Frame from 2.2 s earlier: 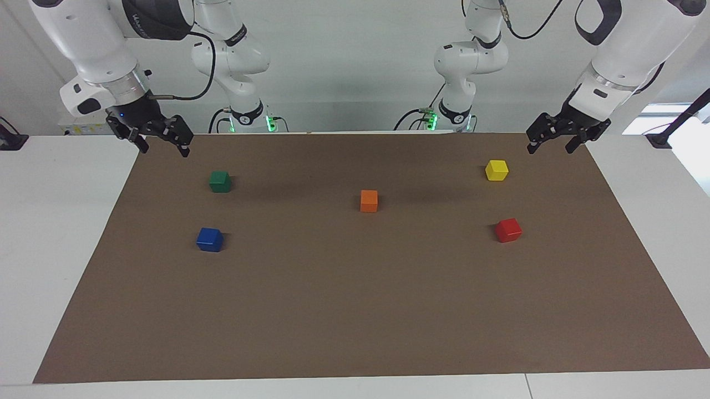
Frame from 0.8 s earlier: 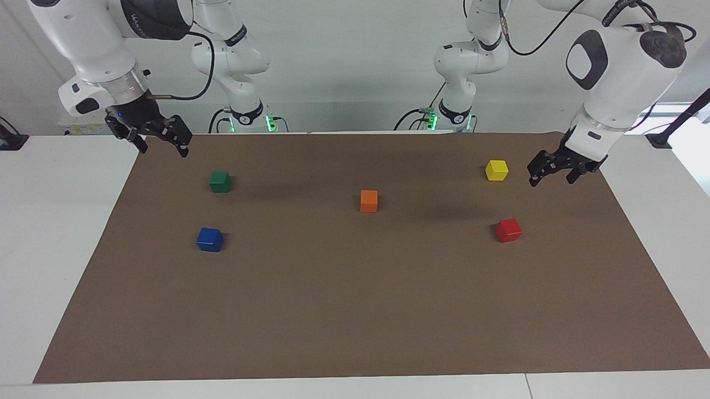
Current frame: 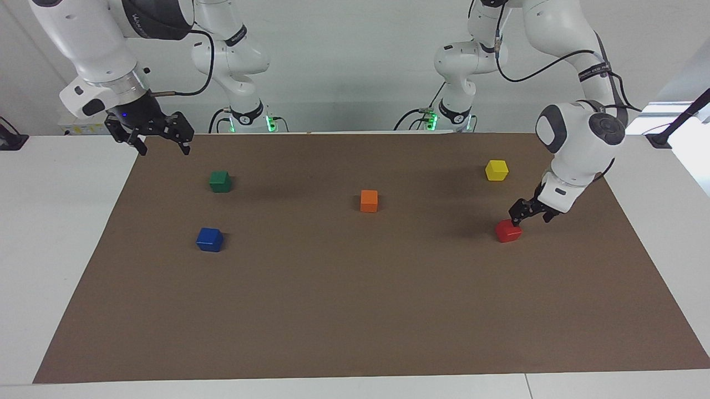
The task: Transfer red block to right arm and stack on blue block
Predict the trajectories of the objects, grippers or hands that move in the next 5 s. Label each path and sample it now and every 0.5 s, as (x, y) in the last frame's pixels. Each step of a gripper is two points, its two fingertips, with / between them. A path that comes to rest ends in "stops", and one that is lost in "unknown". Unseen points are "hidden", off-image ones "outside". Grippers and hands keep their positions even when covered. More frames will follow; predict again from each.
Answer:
red block: (508, 231) (508, 231) (508, 231) (511, 227) (479, 208) (425, 173) (398, 147) (383, 139) (363, 138) (353, 138) (353, 143)
robot's left gripper: (516, 224)/(545, 220) (502, 230)/(529, 224) (494, 235)/(518, 228) (503, 233)/(517, 227) (474, 217)/(481, 206) (404, 183)/(405, 167) (396, 156)/(393, 139) (381, 153)/(375, 136) (362, 152)/(355, 136) (348, 149)/(342, 134) (348, 154)/(342, 140)
robot's right gripper: (146, 152)/(186, 152) (196, 156)/(226, 136) (261, 164)/(266, 129) (294, 153)/(274, 123) (329, 157)/(306, 136) (353, 155)/(330, 136) (359, 158)/(337, 138) (367, 158)/(346, 137) (367, 159)/(346, 138) (370, 161)/(350, 139) (371, 161)/(352, 141)

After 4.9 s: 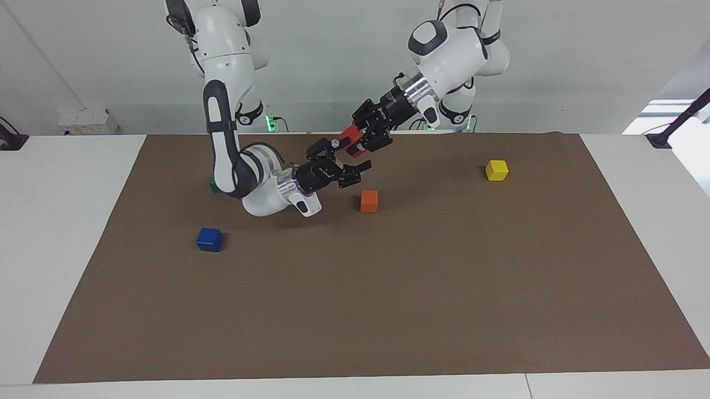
red block: (353, 141) (354, 147) (354, 149) (354, 149) (355, 149) (360, 150) (361, 150) (361, 150) (361, 150) (359, 151) (357, 155)
robot's left gripper: (348, 152)/(342, 138) (349, 159)/(343, 145) (349, 160)/(343, 146) (349, 160)/(343, 146) (350, 160)/(344, 146) (357, 161)/(351, 147) (357, 161)/(351, 147) (357, 161)/(351, 147) (357, 161)/(351, 147) (357, 161)/(351, 147) (372, 166)/(359, 141)
robot's right gripper: (370, 162)/(350, 140) (371, 159)/(357, 143) (371, 159)/(360, 145) (371, 159)/(360, 145) (372, 159)/(361, 145) (379, 161)/(368, 147) (379, 161)/(368, 147) (379, 161)/(368, 147) (379, 161)/(368, 147) (379, 161)/(368, 147) (372, 167)/(361, 153)

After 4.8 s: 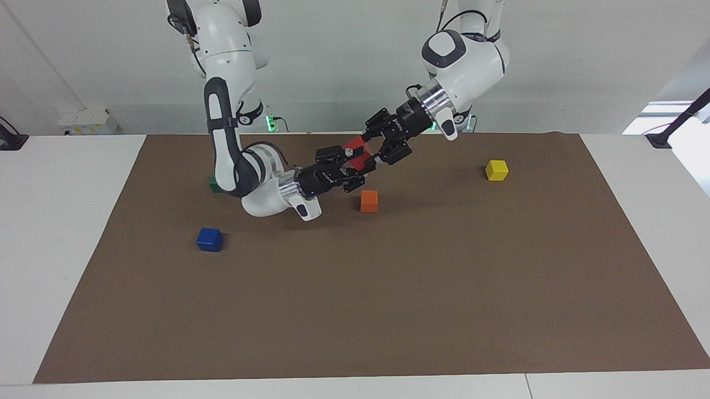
red block: (357, 154) (356, 156) (355, 159) (322, 166) (278, 171) (224, 182) (190, 205) (188, 225) (190, 231) (194, 232) (197, 232)
robot's left gripper: (364, 164)/(355, 146) (378, 168)/(364, 143) (427, 178)/(414, 154) (457, 179)/(459, 162) (498, 168)/(518, 156) (518, 157)/(546, 147) (536, 153)/(567, 143) (533, 147)/(564, 137) (534, 144)/(566, 135) (535, 151)/(570, 145) (535, 151)/(570, 145)
robot's right gripper: (376, 164)/(365, 150) (372, 167)/(361, 153) (371, 168)/(361, 154) (344, 184)/(340, 170) (290, 187)/(294, 174) (219, 201)/(237, 195) (178, 215)/(199, 215) (178, 239)/(199, 240) (183, 243)/(203, 244) (187, 244)/(206, 245) (190, 244)/(209, 245)

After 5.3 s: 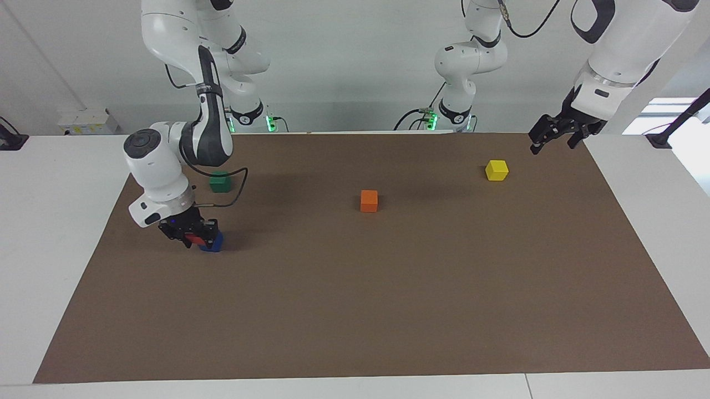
robot's right gripper: (191, 246)/(209, 247) (193, 246)/(212, 246) (193, 245)/(212, 246) (193, 245)/(212, 246) (187, 243)/(217, 244) (185, 240)/(217, 241) (178, 223)/(213, 222) (168, 172)/(207, 171) (162, 154)/(201, 153) (160, 153)/(198, 152) (154, 153)/(194, 153)

